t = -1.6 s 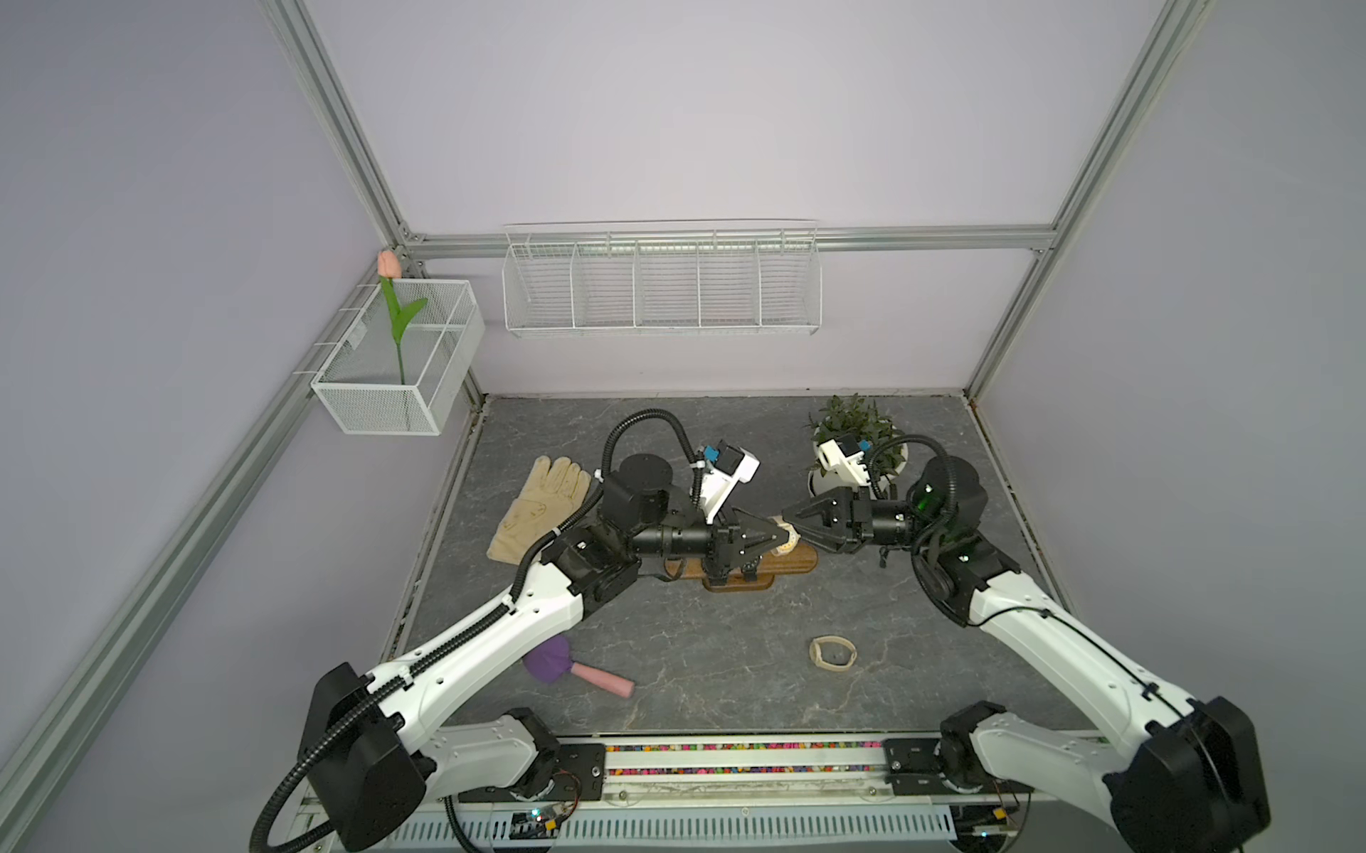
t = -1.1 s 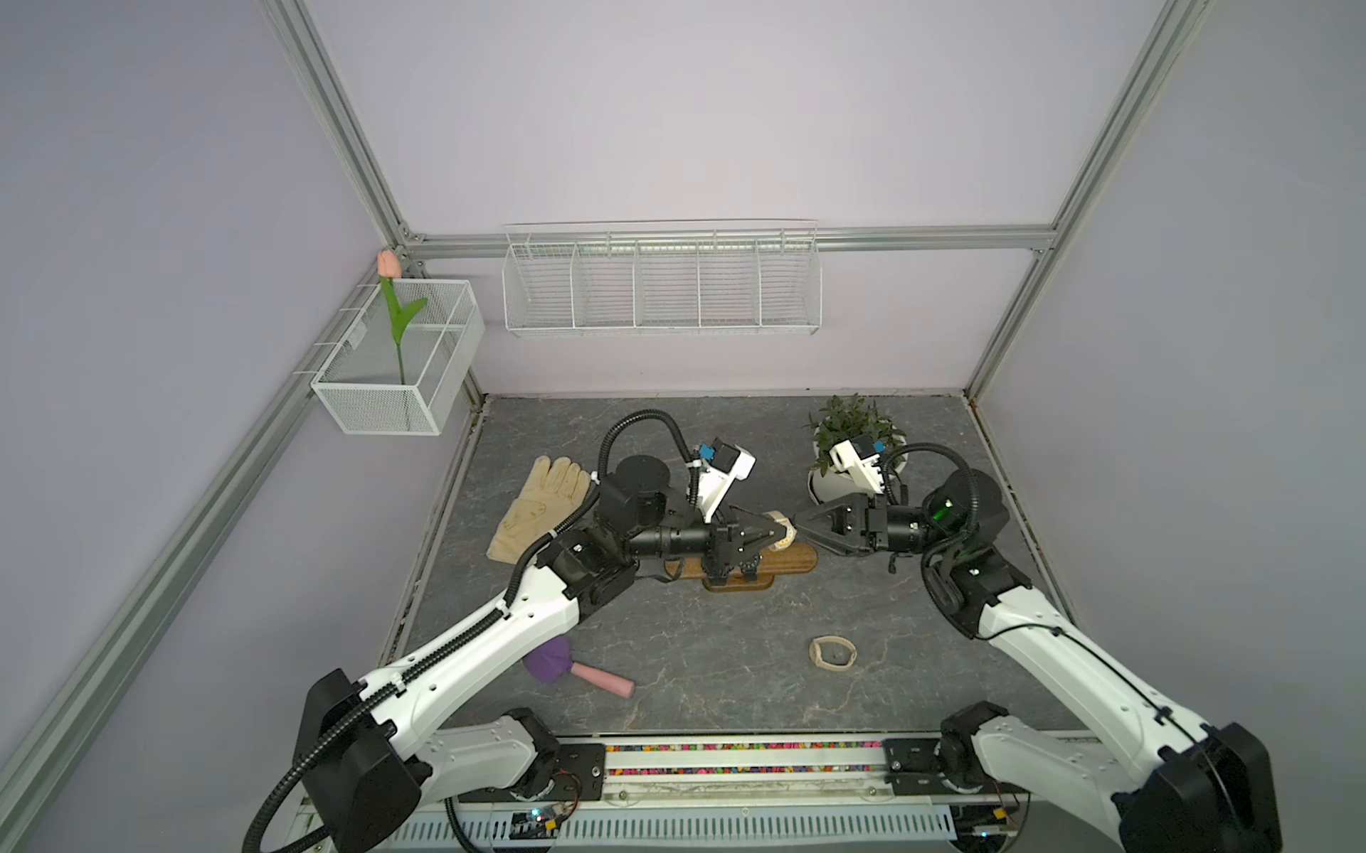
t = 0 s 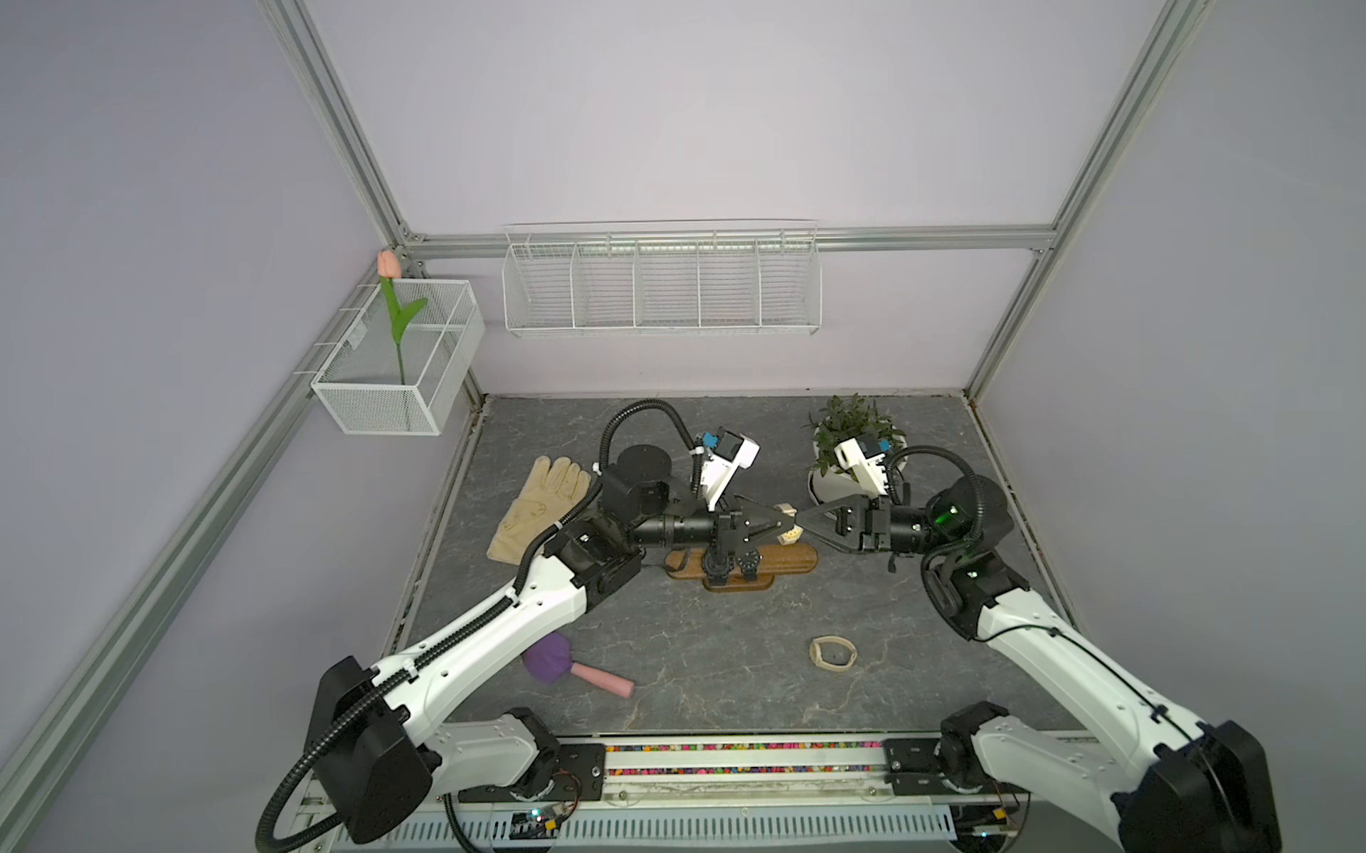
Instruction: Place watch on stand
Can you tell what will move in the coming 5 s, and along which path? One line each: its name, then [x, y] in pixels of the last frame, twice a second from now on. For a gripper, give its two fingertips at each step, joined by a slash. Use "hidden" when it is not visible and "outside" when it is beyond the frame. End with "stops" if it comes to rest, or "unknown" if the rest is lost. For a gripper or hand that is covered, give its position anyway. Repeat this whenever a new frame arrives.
beige watch: [788, 525] [802, 532] [817, 540] [829, 549] [828, 561] [820, 562] [810, 557] [802, 557] [793, 557] [780, 557] [777, 557]
robot's left gripper: [790, 521]/[792, 524] [782, 514]/[793, 528] [726, 494]/[752, 510] [695, 506]/[724, 516] [672, 523]/[701, 522] [669, 532]/[697, 528] [663, 544]/[692, 536] [663, 564]/[691, 554] stops
robot's right gripper: [794, 519]/[791, 521] [794, 523]/[793, 524] [810, 529]/[809, 530] [835, 536]/[835, 537] [831, 547]/[831, 549] [821, 548]/[822, 550] [809, 542]/[810, 543] [804, 543]/[805, 545] [797, 544]/[798, 546] [782, 547]/[783, 549] [778, 546]/[783, 551]

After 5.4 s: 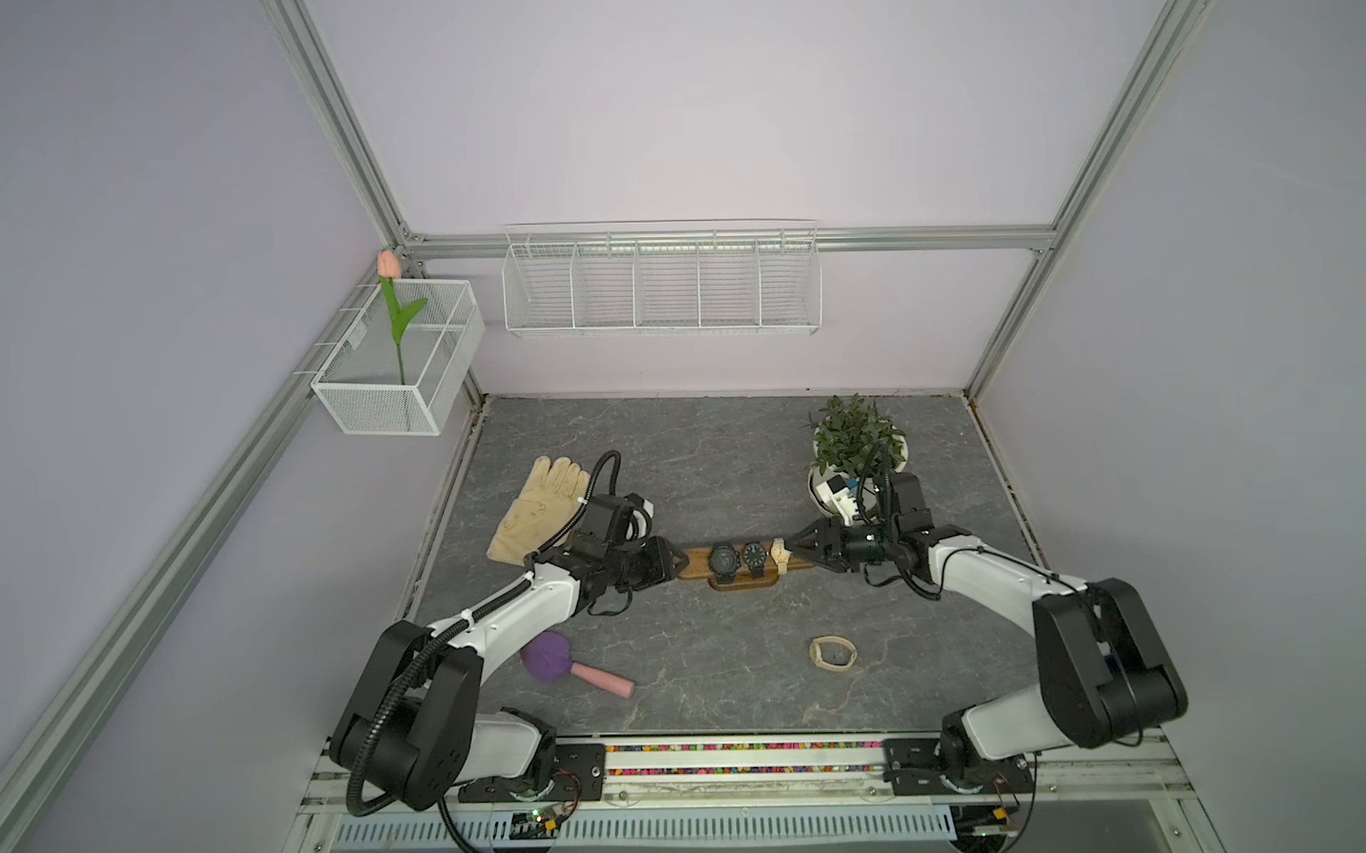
beige watch: [832, 653] [832, 653] [832, 653] [832, 653] [832, 653] [832, 651] [825, 638] [818, 628] stops
robot's left gripper: [671, 568]/[687, 562] [660, 569]/[683, 562] [648, 552]/[676, 545] [643, 543]/[671, 536] [655, 529]/[680, 525] [678, 527]/[704, 527] [690, 531]/[714, 533] [701, 540]/[726, 544] stops
robot's right gripper: [784, 545]/[794, 552] [819, 566]/[834, 570] [823, 649]/[844, 648] [812, 656]/[832, 653] [820, 676]/[823, 676] [845, 685]/[847, 685] [844, 645]/[845, 645] [834, 612]/[837, 613] [835, 638]/[850, 646] [820, 631]/[835, 642] [818, 618]/[830, 627]

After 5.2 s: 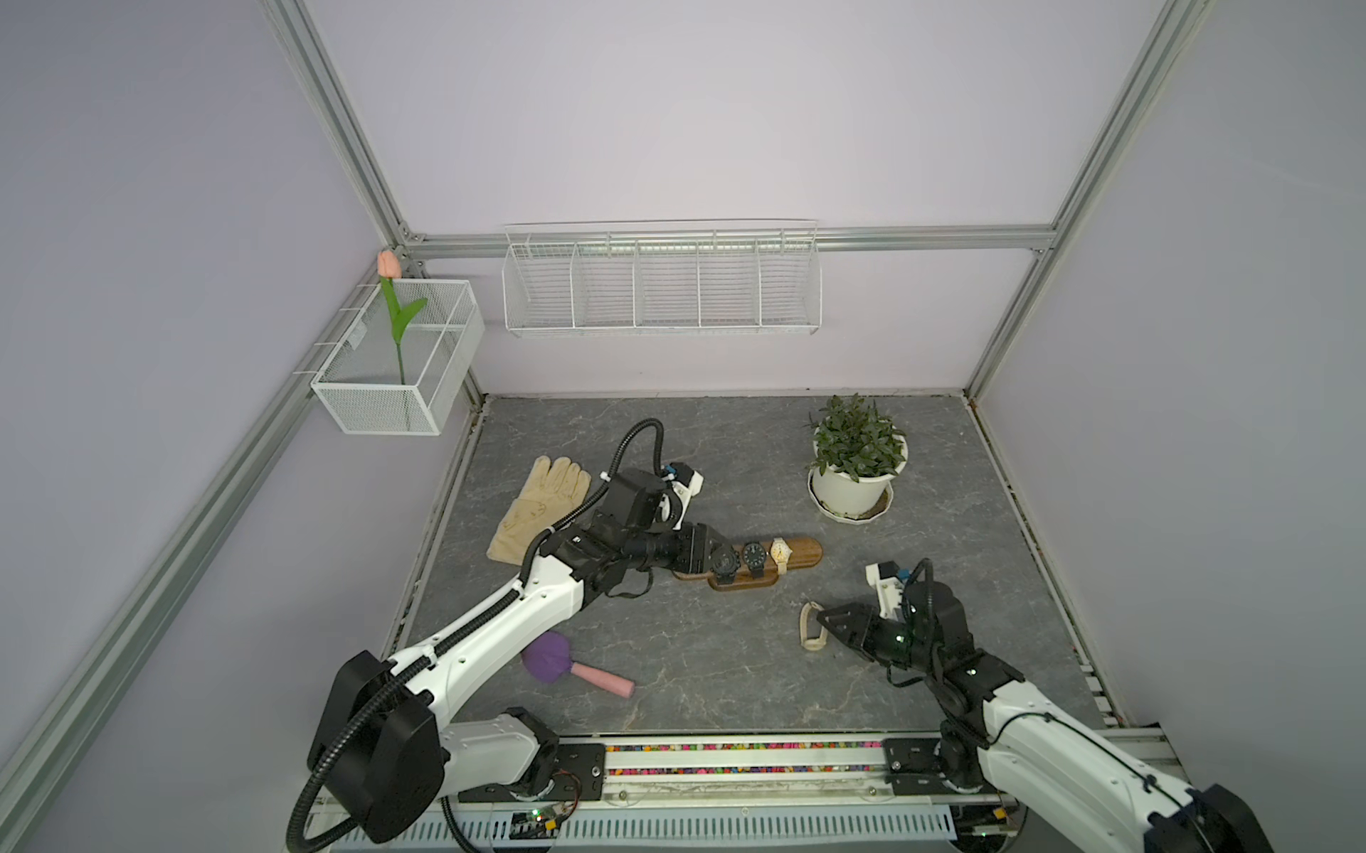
beige watch: [813, 625] [811, 625] [815, 627] [822, 610] [801, 572] [776, 529] [770, 518] [768, 513] [767, 518] [739, 530] [682, 543]
robot's left gripper: [704, 541]/[729, 546] [704, 541]/[729, 546] [705, 542]/[730, 547] [716, 535]/[736, 545] [712, 528]/[740, 547] [735, 511]/[762, 532] [756, 511]/[779, 529] [768, 521]/[778, 529] [770, 522]/[773, 524] [748, 521]/[752, 523] [671, 538]/[675, 538]
robot's right gripper: [818, 616]/[827, 623] [815, 618]/[822, 624] [814, 620]/[815, 621] [814, 604]/[815, 605] [794, 539]/[794, 541] [768, 500]/[768, 502] [765, 494]/[765, 495] [765, 488]/[764, 490] [766, 485]/[765, 488] [765, 491]/[765, 509] [789, 501]/[801, 511]

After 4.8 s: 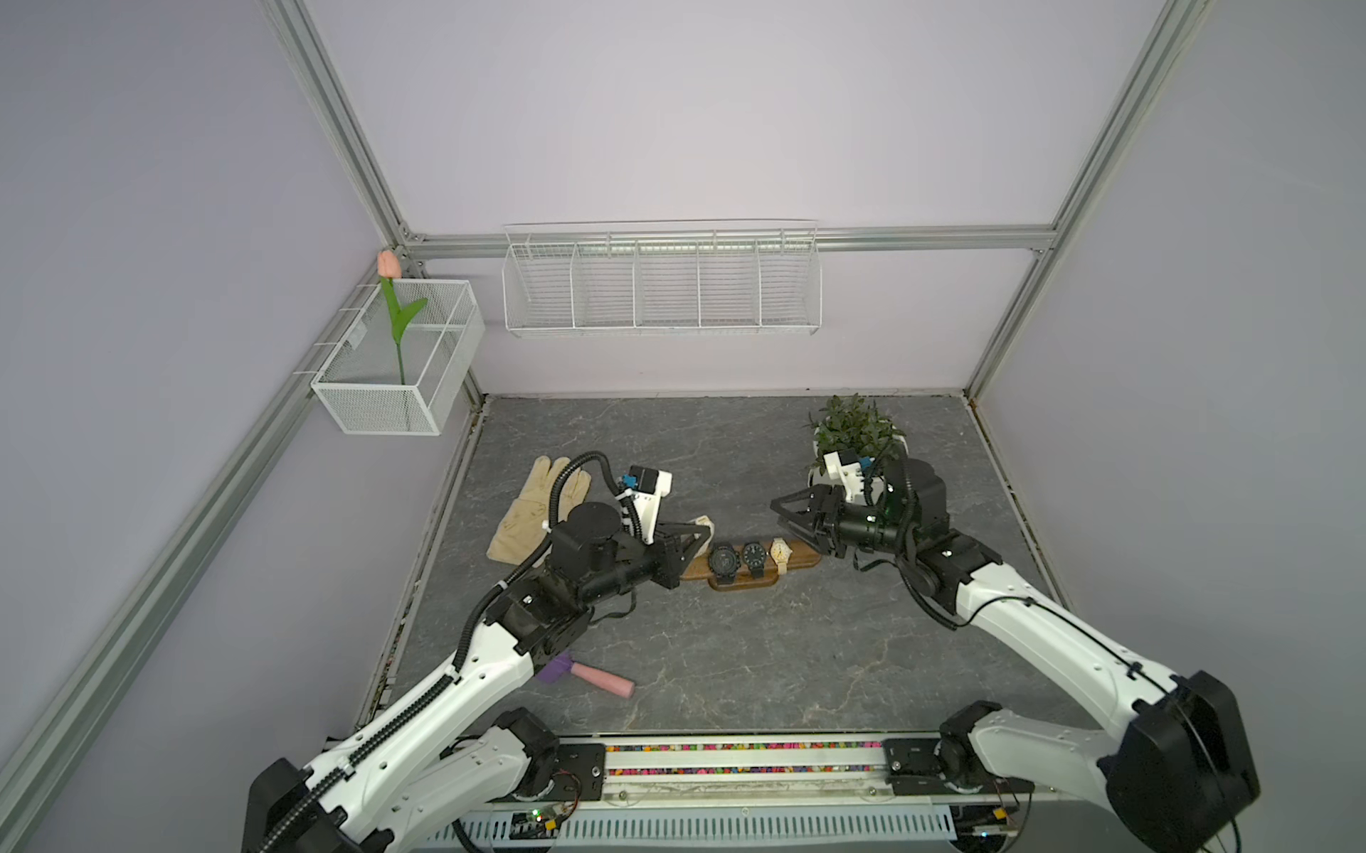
beige watch: [702, 535] [663, 551] [670, 556] [677, 561] [679, 565] [687, 563] [691, 559] stops
robot's left gripper: [702, 529]/[706, 530] [664, 539]/[667, 539] [674, 546]/[677, 546] [679, 554]/[681, 553] [681, 557]/[684, 556] [691, 560]/[693, 559] [693, 555]/[695, 554] stops
robot's right gripper: [771, 504]/[778, 519] [807, 517]/[824, 524] [819, 530]/[838, 536] [822, 542]/[842, 547] stops

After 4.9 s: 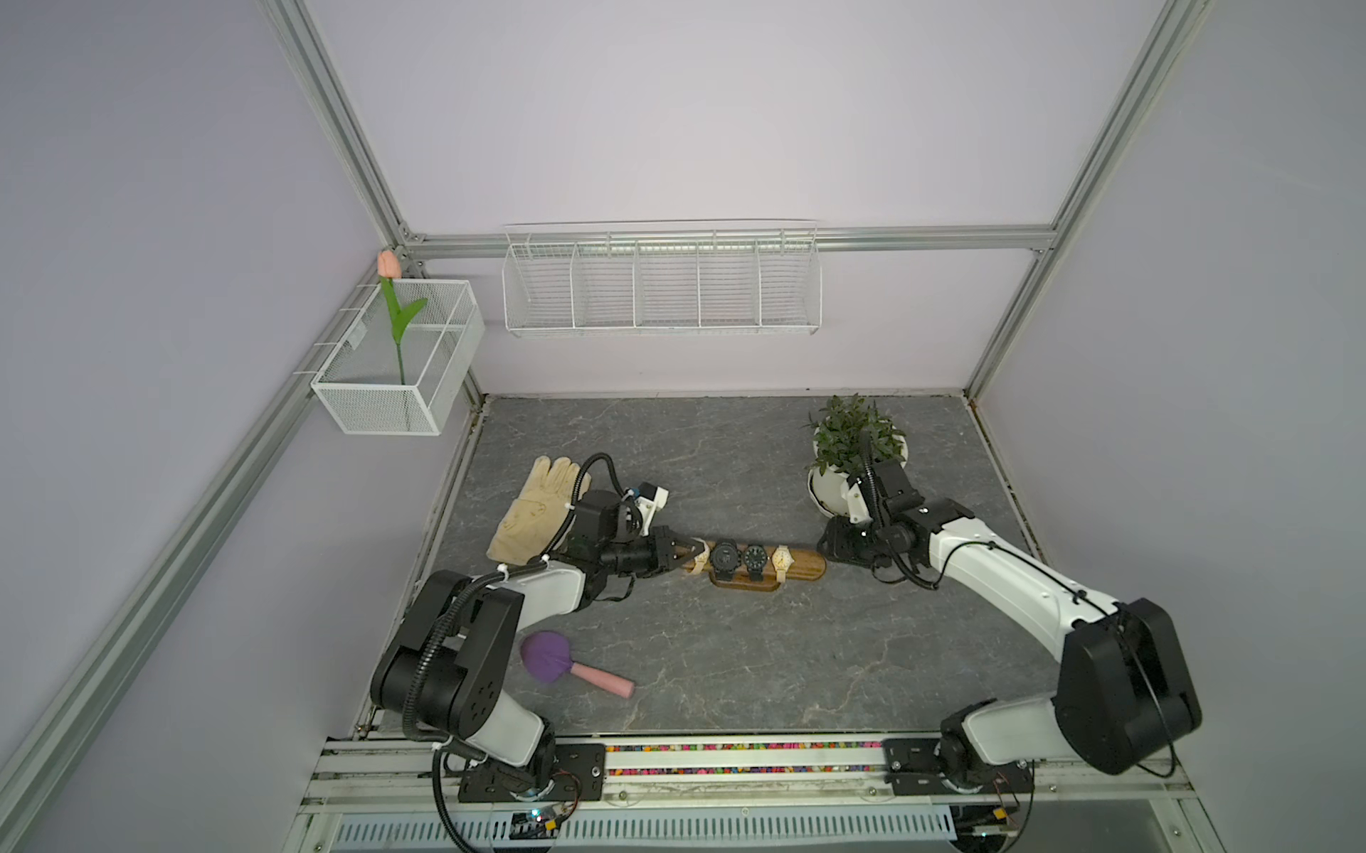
robot's left gripper: [701, 551]/[703, 550] [699, 550]/[706, 547] [685, 552]/[699, 547] [682, 535]/[688, 533] [700, 531]/[701, 531] [702, 536]/[703, 536] [700, 543]/[701, 543] [685, 523]/[691, 522] [563, 526]/[608, 516] [506, 553]/[565, 529] [479, 560]/[534, 532]
robot's right gripper: [819, 548]/[839, 552] [818, 548]/[839, 552] [820, 550]/[840, 554] [812, 563]/[814, 563] [803, 612]/[805, 612] [810, 608]/[812, 608] [823, 596]/[824, 596] [831, 588]/[833, 588] [850, 568]/[866, 566] [859, 530]/[908, 524] [875, 516]/[924, 515]

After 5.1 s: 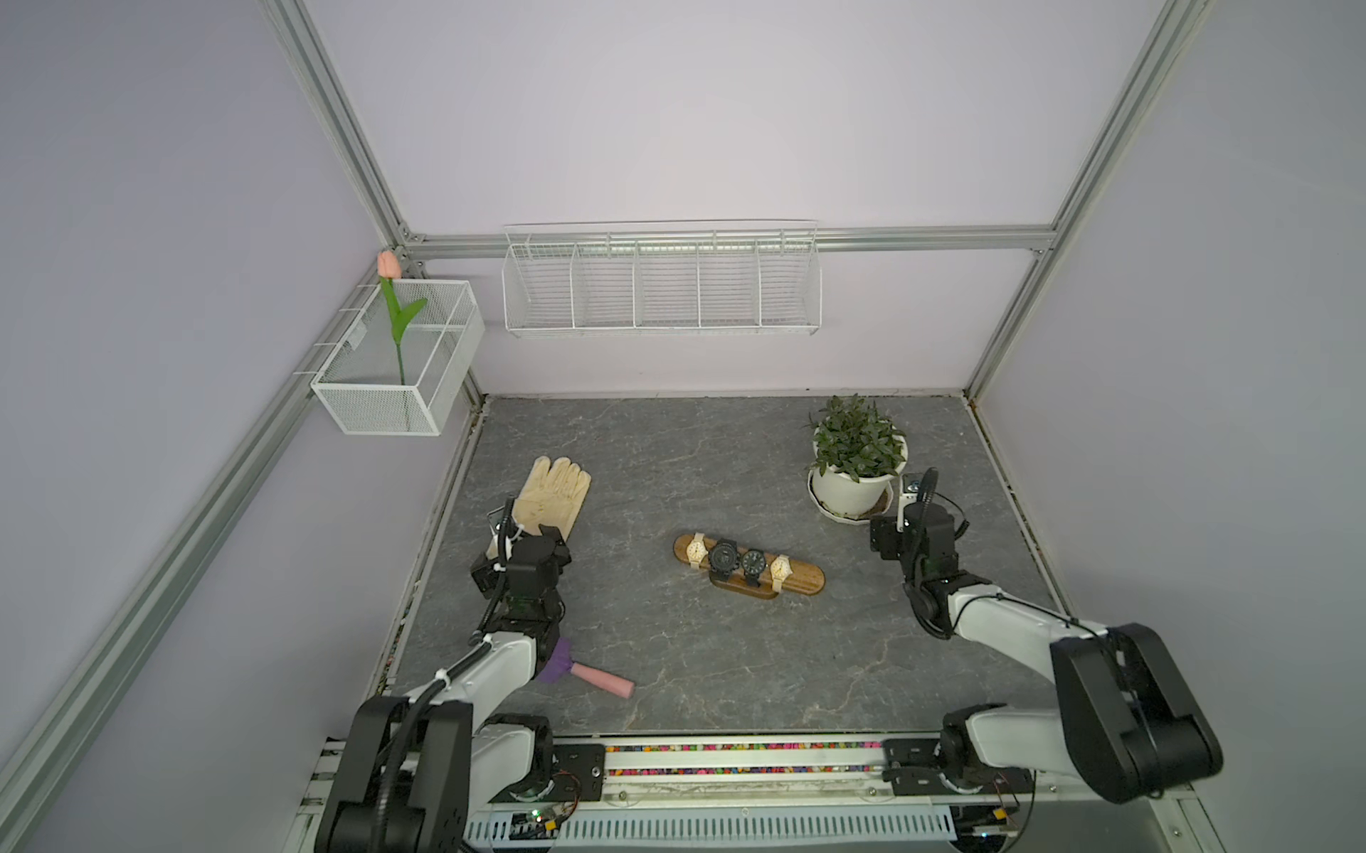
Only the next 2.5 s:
robot's left gripper: [485, 553]/[540, 528] [501, 524]/[554, 506] [502, 519]/[555, 503] [503, 519]/[556, 502] [506, 497]/[563, 485] [505, 512]/[559, 497]

